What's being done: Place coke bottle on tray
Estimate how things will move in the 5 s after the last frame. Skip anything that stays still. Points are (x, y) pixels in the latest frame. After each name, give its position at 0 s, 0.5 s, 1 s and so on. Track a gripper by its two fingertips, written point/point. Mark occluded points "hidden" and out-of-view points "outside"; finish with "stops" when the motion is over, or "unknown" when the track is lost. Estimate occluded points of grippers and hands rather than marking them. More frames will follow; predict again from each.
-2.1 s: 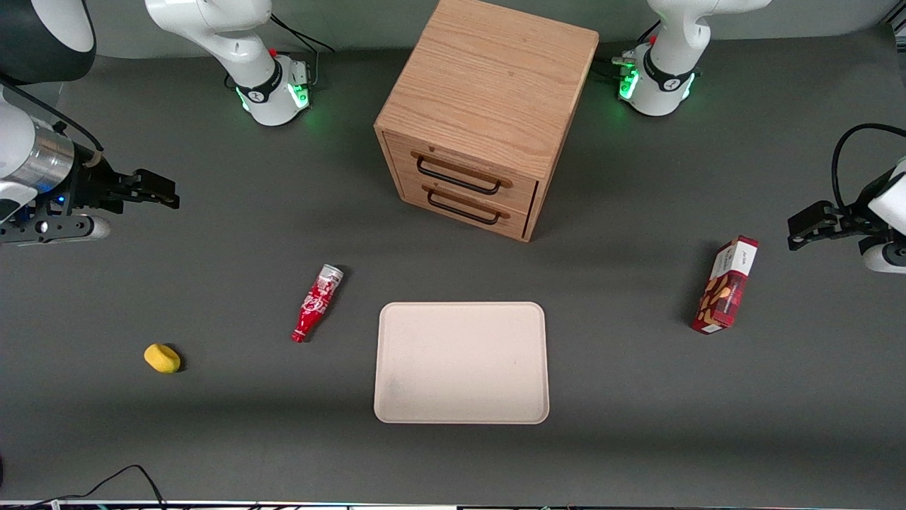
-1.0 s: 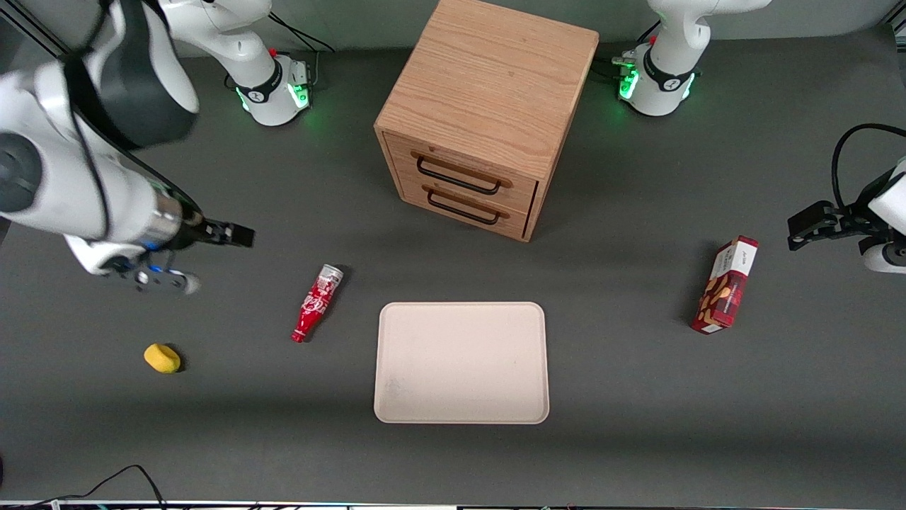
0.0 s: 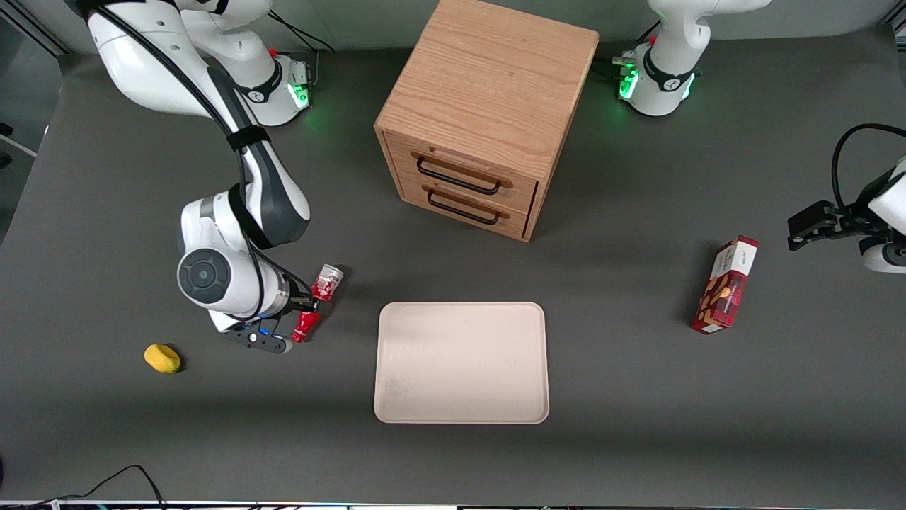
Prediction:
red coke bottle: (317, 300) (317, 300) (317, 300) (320, 301) (324, 303) (324, 303) (314, 303) (279, 298) (260, 297) (263, 301) (328, 319)
gripper: (284, 297)/(322, 308) (298, 296)/(332, 309) (306, 297)/(338, 311) (312, 297)/(341, 309) (319, 300)/(336, 307) (320, 300)/(336, 307) (315, 302)/(332, 309) (282, 294)/(301, 303) (245, 272)/(268, 282) (256, 289)/(279, 299) (324, 318)/(346, 326)

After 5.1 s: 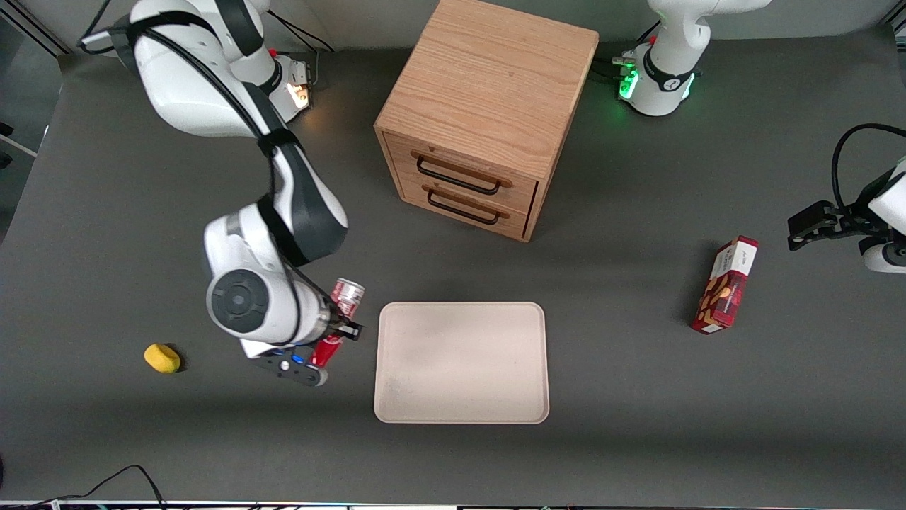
red coke bottle: (335, 322) (377, 340) (389, 349) (396, 353) (401, 354) (405, 354) (403, 354) (401, 354) (406, 354) (415, 354) (429, 355)
gripper: (331, 320)/(352, 328) (370, 334)/(391, 340) (381, 344)/(400, 348) (387, 349)/(407, 351) (383, 350)/(416, 352) (380, 350)/(418, 353) (379, 348)/(416, 351) (373, 338)/(412, 341) (367, 329)/(408, 332) (339, 305)/(383, 310) (268, 247)/(314, 251)

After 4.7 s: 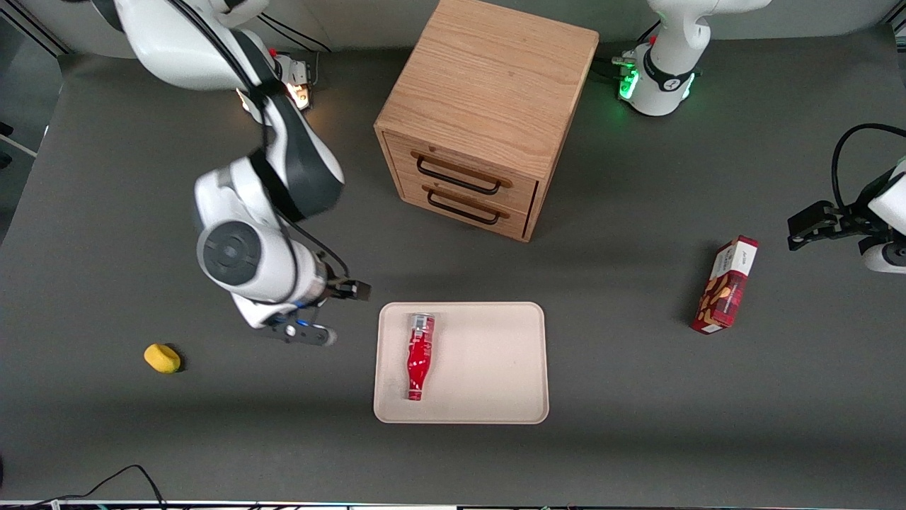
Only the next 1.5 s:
red coke bottle: (419, 354) (435, 356) (451, 357) (467, 358)
gripper: (313, 285)/(357, 292) (233, 222)/(279, 226) (167, 193)/(213, 195) (151, 194)/(197, 199)

